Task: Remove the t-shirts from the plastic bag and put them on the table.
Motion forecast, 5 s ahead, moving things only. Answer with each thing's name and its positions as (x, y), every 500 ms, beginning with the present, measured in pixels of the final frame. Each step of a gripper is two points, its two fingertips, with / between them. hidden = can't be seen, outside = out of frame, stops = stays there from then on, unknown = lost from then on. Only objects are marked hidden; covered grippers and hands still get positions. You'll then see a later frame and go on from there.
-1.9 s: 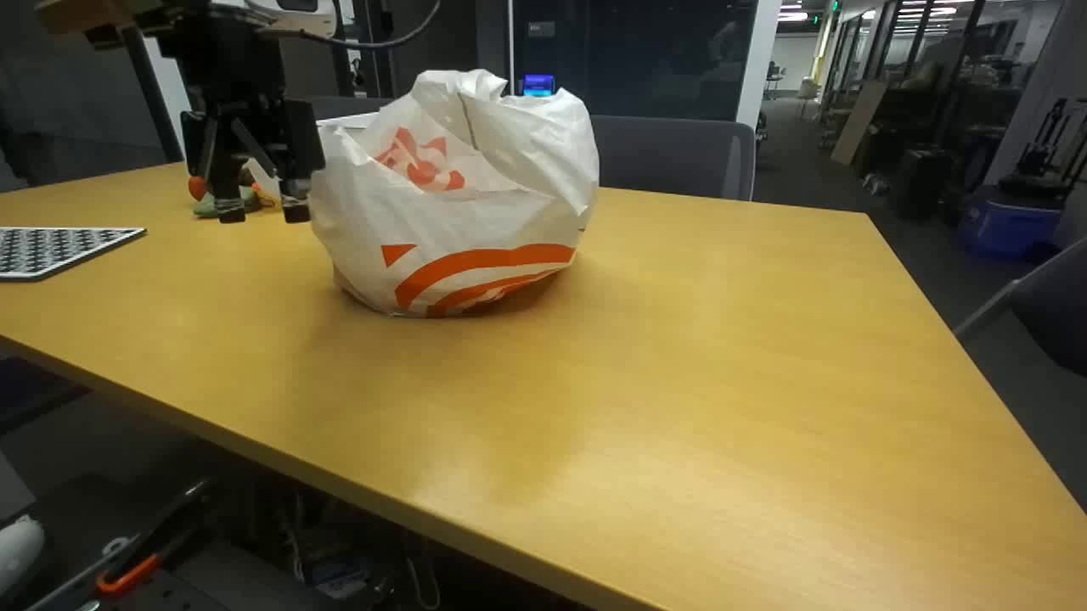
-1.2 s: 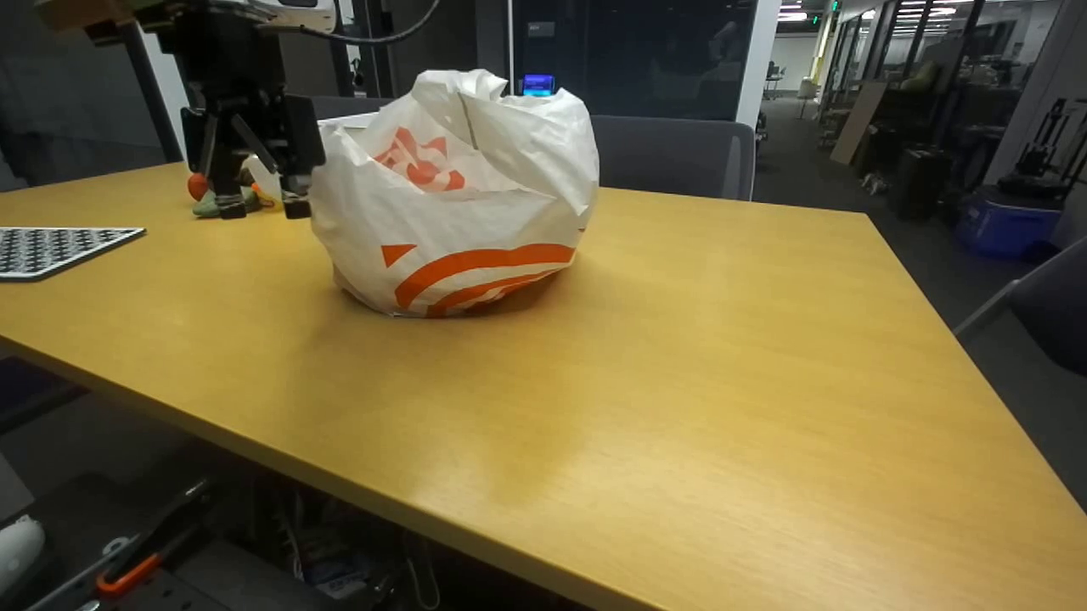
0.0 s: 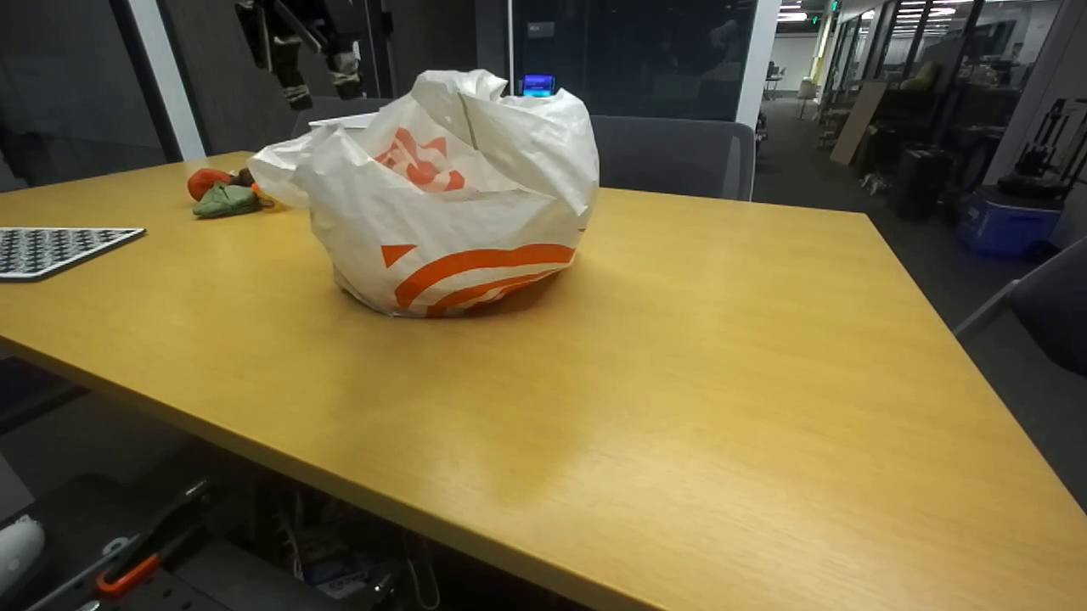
white plastic bag with orange logo: (448, 194) (448, 194) (448, 194) (448, 194) (448, 194) (448, 194) (448, 194) (447, 194) (447, 194) (414, 198) (393, 189)
gripper: (354, 97)/(309, 110) (382, 131)/(350, 137) (422, 127)/(396, 126) (419, 158)/(396, 157) (444, 191)/(417, 184) (451, 218)/(419, 204) (463, 230)/(429, 225) (439, 235)/(429, 232) (431, 234)/(428, 233) (386, 168)/(384, 168) (360, 31)/(358, 33)

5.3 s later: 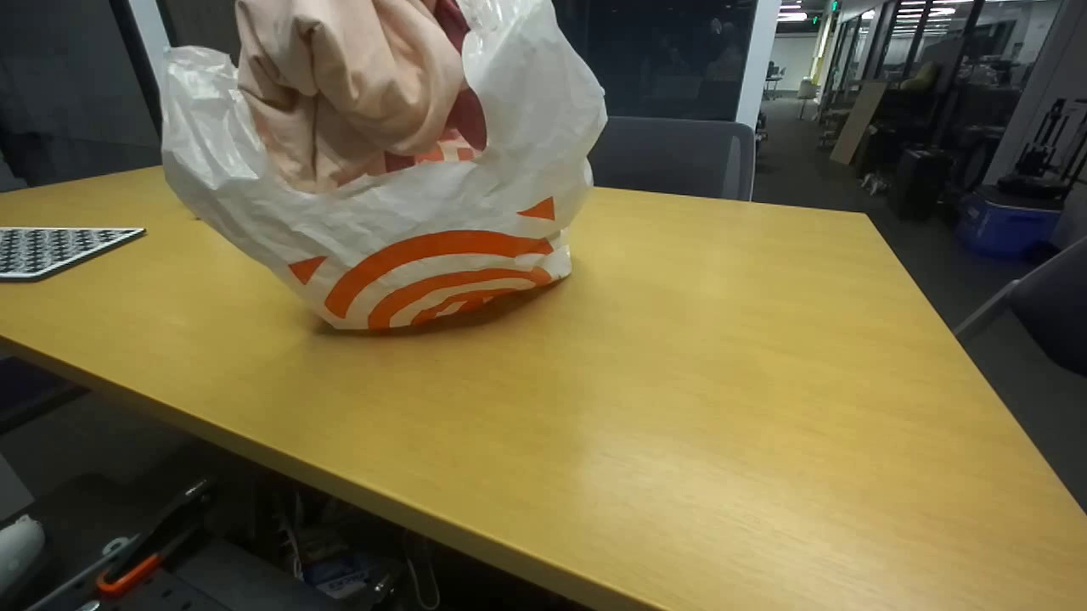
white plastic bag with orange logo: (392, 171) (410, 122) (431, 153) (417, 179) (338, 171) (406, 153) (436, 165) (451, 185) (454, 191) (459, 197) (461, 201)
peach t-shirt: (346, 88) (321, 25) (328, 45) (298, 76) (274, 64) (343, 45) (333, 32) (299, 21) (266, 7) (229, 52) (203, 129)
dark pink t-shirt: (431, 95) hidden (397, 102) (367, 102) (342, 81) (409, 59) (413, 46) (398, 35) (380, 9) (330, 47) (288, 124)
gripper: outside outside outside outside outside outside outside outside outside outside (231, 44)/(227, 43)

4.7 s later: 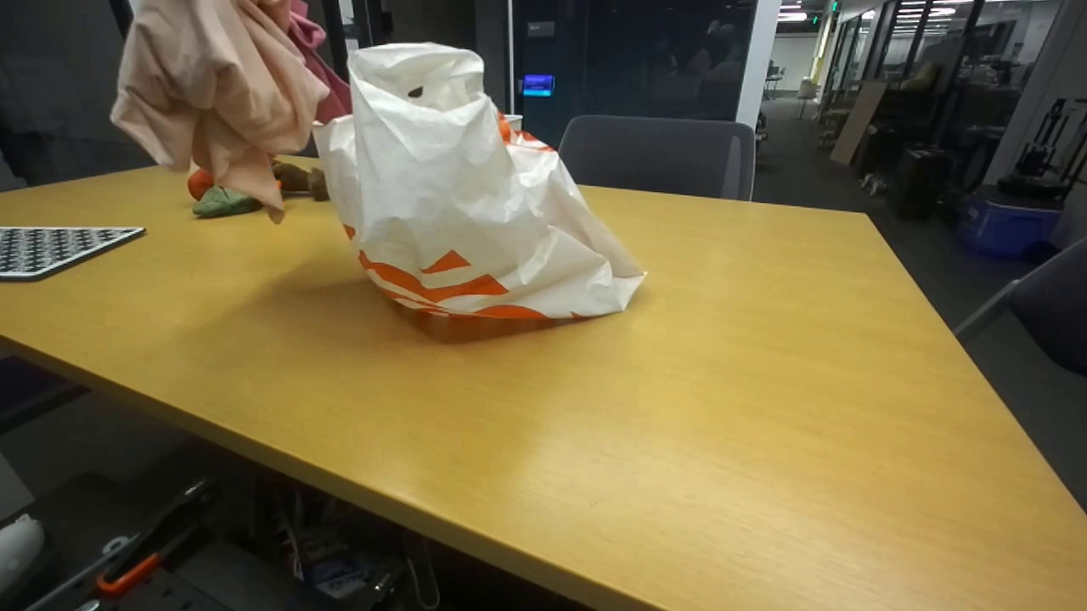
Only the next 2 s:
peach t-shirt: (217, 88) (190, 165) (177, 222) (185, 249) (194, 277)
dark pink t-shirt: (299, 81) (278, 162) (262, 214) (255, 224) (247, 234)
gripper: outside (216, 77)/(212, 76) (207, 91)/(181, 84) (246, 25)/(196, 19) outside

